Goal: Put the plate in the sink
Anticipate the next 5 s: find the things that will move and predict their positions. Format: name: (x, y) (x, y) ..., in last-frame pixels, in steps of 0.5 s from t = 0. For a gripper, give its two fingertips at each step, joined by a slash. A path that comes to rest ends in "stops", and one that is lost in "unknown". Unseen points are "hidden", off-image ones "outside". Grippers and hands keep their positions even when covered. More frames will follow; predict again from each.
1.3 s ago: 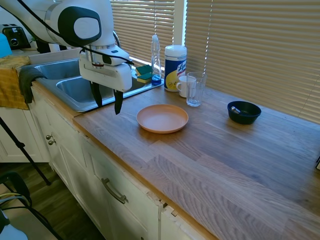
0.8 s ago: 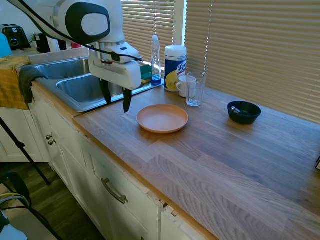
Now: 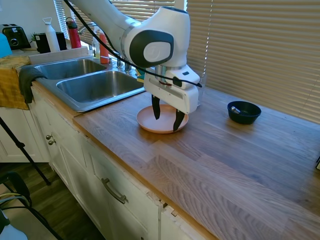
orange plate: (162, 119) (161, 118) (160, 117) (155, 116) (150, 114) (142, 105) (125, 84) (102, 73) (93, 73) (92, 91) hidden
gripper: (175, 129)/(159, 118) (179, 133)/(163, 120) (176, 130)/(163, 118) (171, 127)/(164, 121) (166, 124)/(165, 123) (161, 117)/(161, 117) (139, 88)/(139, 88) (121, 78)/(121, 78) (107, 73)/(107, 73) (104, 92)/(104, 92) (105, 98)/(105, 98)

